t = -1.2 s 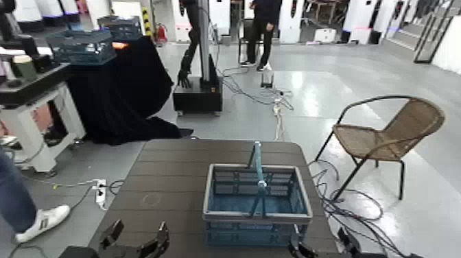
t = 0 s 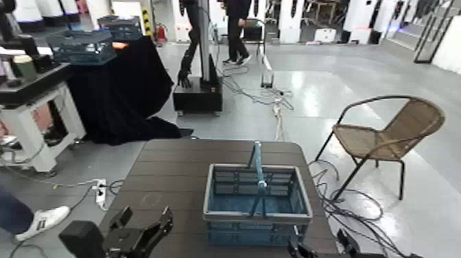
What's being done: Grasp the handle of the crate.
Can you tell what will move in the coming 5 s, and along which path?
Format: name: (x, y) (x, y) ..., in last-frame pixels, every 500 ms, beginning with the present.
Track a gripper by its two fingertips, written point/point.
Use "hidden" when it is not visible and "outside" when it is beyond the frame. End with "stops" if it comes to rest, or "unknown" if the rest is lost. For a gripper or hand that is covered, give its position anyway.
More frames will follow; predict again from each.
robot's left gripper: (131, 213)/(168, 213) (156, 196)/(186, 194) (178, 182)/(200, 174) (196, 178)/(213, 167) (217, 174)/(232, 162) (233, 173)/(248, 160) (246, 177)/(261, 163) (253, 174)/(268, 159) (258, 170)/(267, 161) (262, 167)/(264, 165) (260, 169)/(262, 167)
robot's right gripper: (295, 235)/(341, 236) (294, 235)/(340, 235) (292, 234)/(338, 234) (290, 232)/(336, 232) (289, 231)/(334, 231) (288, 230)/(333, 229) (285, 230)/(330, 229) stops

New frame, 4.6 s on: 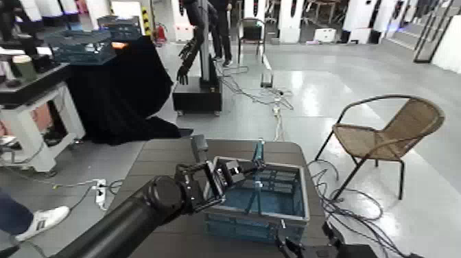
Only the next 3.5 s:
blue plastic crate with handle: (256, 198) (254, 198) (243, 200) (238, 216) (233, 232) (229, 244) stops
robot's left gripper: (262, 167)/(264, 165) (259, 170)/(261, 168) (253, 169)/(255, 168) (247, 179)/(249, 177) (249, 199)/(249, 197) (246, 210)/(247, 207) stops
robot's right gripper: (282, 229)/(327, 228) (284, 230)/(328, 229) (289, 230)/(334, 230) stops

